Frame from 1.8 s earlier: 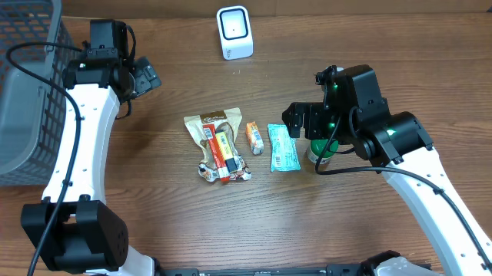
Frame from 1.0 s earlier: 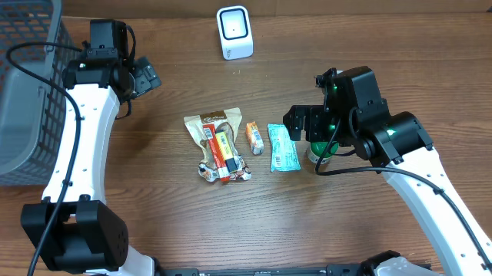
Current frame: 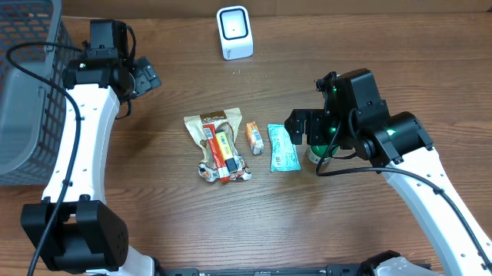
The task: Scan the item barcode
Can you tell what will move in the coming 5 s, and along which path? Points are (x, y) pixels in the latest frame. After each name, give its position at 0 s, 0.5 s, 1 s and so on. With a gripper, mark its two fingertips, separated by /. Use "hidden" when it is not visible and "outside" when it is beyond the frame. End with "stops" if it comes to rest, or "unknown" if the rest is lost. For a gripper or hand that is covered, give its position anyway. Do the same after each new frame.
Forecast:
robot's right gripper: (289, 127)/(328, 124) (290, 129)/(329, 126) (296, 127)/(336, 124) (292, 128)/(331, 125) (291, 124)/(329, 121) (293, 117)/(332, 115) (296, 115)/(335, 112) (304, 126)/(344, 128) (309, 132)/(347, 140) (310, 132)/(345, 143) (313, 136)/(346, 150)

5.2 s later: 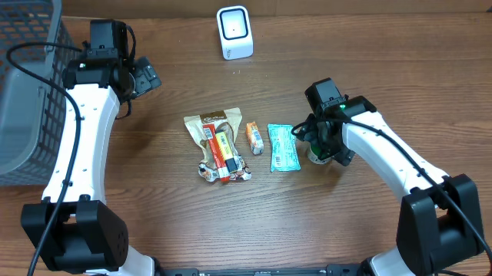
robot's right gripper: (311, 139)/(342, 154) (313, 144)/(339, 154) (308, 149)/(343, 146) (305, 141)/(342, 142) (306, 141)/(344, 143) (307, 141)/(344, 143) (307, 141)/(344, 144) (307, 140)/(343, 145) (307, 140)/(343, 145) (312, 143)/(343, 151) (312, 144)/(338, 153)

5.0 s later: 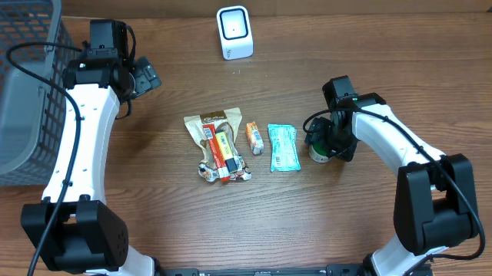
white jar with green lid: (323, 148) (321, 162) (306, 164) (291, 167) (287, 168) (288, 164) (301, 156) (301, 107) (302, 67) hidden hidden
robot's right gripper: (312, 144)/(338, 153) (313, 157)/(334, 166) (287, 162)/(306, 177) (277, 161)/(293, 180) (276, 160)/(291, 180) (276, 157)/(291, 175) (291, 151)/(310, 163) (299, 133)/(321, 141) (287, 45)/(314, 46) outside (236, 4)/outside

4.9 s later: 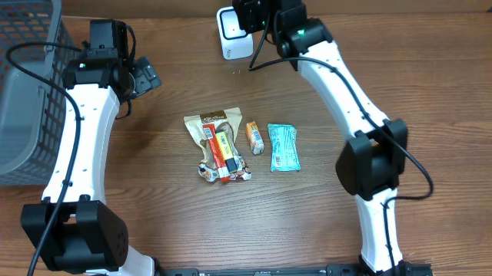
white jar with green lid: hidden (234, 3) (233, 6) (234, 8) (265, 23) (340, 70) (361, 113) (363, 121) stops
robot's right gripper: (238, 2)/outside (228, 4)/outside (225, 10)/(245, 7) (226, 12)/(245, 9) outside (336, 67)/(359, 72) (355, 117)/(376, 124) (351, 117)/(383, 128) (330, 97)/(345, 100) (270, 123)/(283, 121) (257, 138)/(270, 135)

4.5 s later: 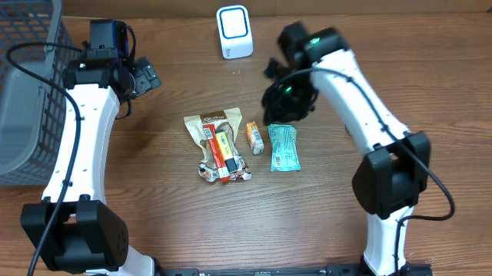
robot's right gripper: (270, 123)/(283, 121) (257, 138)/(270, 135) (255, 136)/(269, 132) (255, 137)/(269, 133) (255, 137)/(269, 133) (255, 137)/(269, 133) (253, 138)/(267, 134) (251, 134)/(264, 131) (261, 131)/(263, 130) (265, 131)/(265, 131) (261, 134)/(263, 134)

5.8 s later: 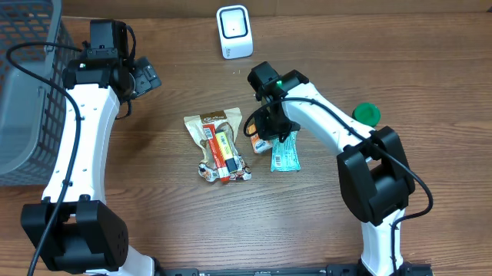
small orange packet: (260, 138) (259, 138) (259, 138) (260, 139) (260, 139) (257, 136) (259, 124) (269, 112) (268, 110) (263, 97) (254, 57)
robot's right gripper: (273, 135)/(277, 134) (268, 115)/(275, 113) (247, 128)/(254, 125) (250, 138)/(258, 135) (254, 142)/(263, 138) (261, 140)/(261, 140) (258, 121)/(258, 121) (273, 112)/(273, 112) (271, 112)/(271, 112) (266, 101)/(266, 101) (254, 40)/(254, 40)

